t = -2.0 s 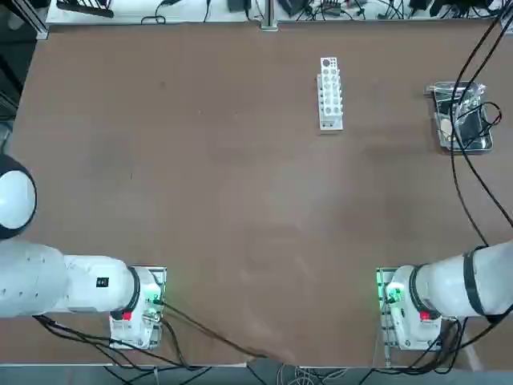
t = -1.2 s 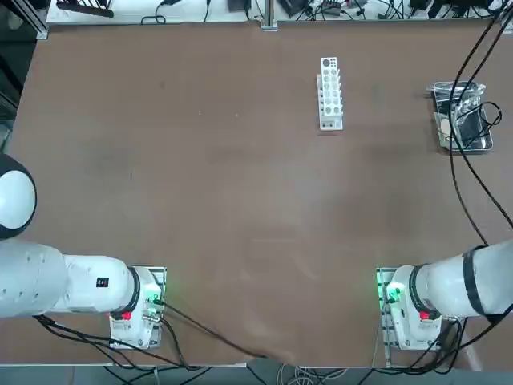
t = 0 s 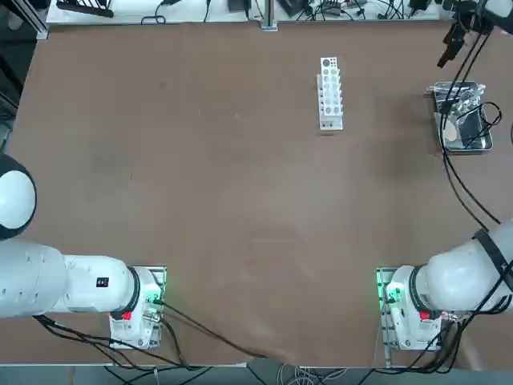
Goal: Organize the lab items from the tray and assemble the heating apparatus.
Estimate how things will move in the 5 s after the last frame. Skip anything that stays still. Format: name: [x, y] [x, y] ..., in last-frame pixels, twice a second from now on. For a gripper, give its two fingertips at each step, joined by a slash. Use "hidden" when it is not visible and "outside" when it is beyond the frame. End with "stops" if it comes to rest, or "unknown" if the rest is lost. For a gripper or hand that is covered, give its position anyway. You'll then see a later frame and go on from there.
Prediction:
clear glass test tube: [446, 88] [446, 88] [446, 88] [446, 88] [446, 88] [446, 88] [446, 88] [446, 88] [446, 88] [446, 83] [444, 71]
right gripper: [439, 66]/[445, 42] [431, 79]/[432, 56] [429, 87]/[428, 65] [428, 91]/[427, 71] [427, 95]/[426, 77] [427, 97]/[426, 82] [427, 99]/[426, 84] [428, 98]/[426, 85] [428, 95]/[426, 86] [427, 87]/[426, 78] [426, 75]/[426, 65]

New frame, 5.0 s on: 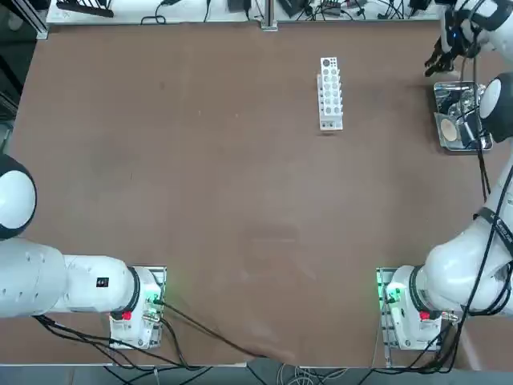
clear glass test tube: [444, 71] [440, 50] [408, 32] [380, 26] [354, 26] [332, 30] [329, 32] [328, 36] [330, 40] [331, 44] [332, 45]
right gripper: [426, 75]/[426, 65] [421, 48]/[420, 38] [397, 21]/[395, 12] [374, 8]/[374, 1] [355, 6]/[355, 0] [337, 11]/[337, 5] [333, 14]/[333, 7] [332, 16]/[332, 9] [334, 21]/[334, 14] [337, 25]/[337, 17] [337, 27]/[337, 18]

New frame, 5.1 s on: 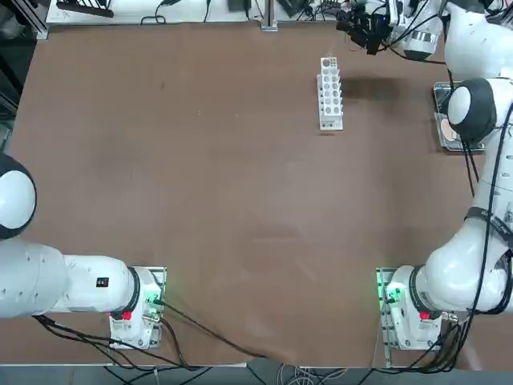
clear glass test tube: [333, 46] [333, 49] [333, 51] [334, 52] [334, 52] [334, 53] [332, 56] stops
right gripper: [337, 27]/[337, 18] [336, 32]/[336, 24] [336, 36]/[335, 27] [335, 38]/[335, 29] [335, 38]/[335, 29] [334, 39]/[334, 30] [333, 41]/[333, 30] [334, 45]/[333, 27] [342, 43]/[340, 22] [364, 33]/[361, 14] [396, 31]/[395, 14]

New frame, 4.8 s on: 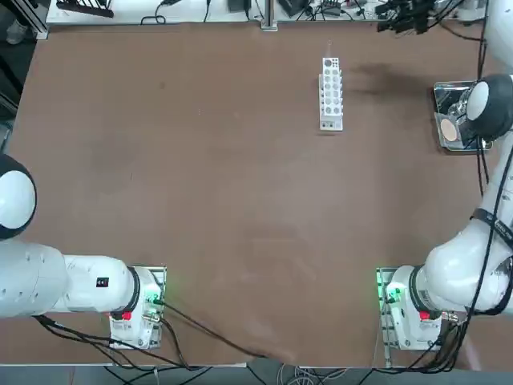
right gripper: [378, 28]/[376, 10] [414, 33]/[415, 18] [451, 44]/[461, 31] [470, 52]/[479, 38] [473, 63]/[479, 49] [472, 76]/[477, 62] [471, 89]/[475, 76] [472, 92]/[476, 78] [473, 94]/[476, 80] stops

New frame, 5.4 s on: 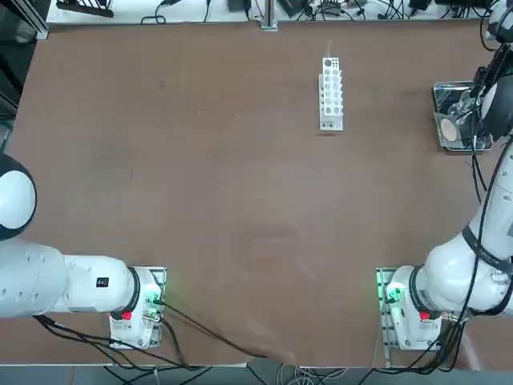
glass alcohol lamp: [471, 98] [462, 79] [453, 59] [429, 53] [399, 77] [383, 95] [382, 103] [382, 105] stops
right gripper: [472, 95]/[475, 85] [464, 74]/[469, 67] [455, 53]/[462, 48] [429, 44]/[438, 43] [398, 69]/[408, 68] [383, 89]/[392, 88] [382, 97]/[391, 97] [382, 100]/[391, 100] [381, 103]/[391, 103] [379, 104]/[392, 103] [379, 90]/[398, 89]

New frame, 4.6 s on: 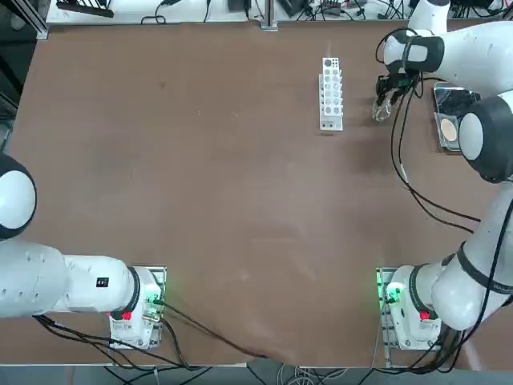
right gripper: [378, 104]/[393, 103] [379, 85]/[399, 84] [410, 65]/[432, 64] [445, 70]/[467, 69] [472, 82]/[493, 83] [482, 91]/[500, 98] [487, 98]/[501, 108] [488, 98]/[499, 111] [486, 97]/[495, 112] [484, 99]/[493, 114] [483, 101]/[491, 115]

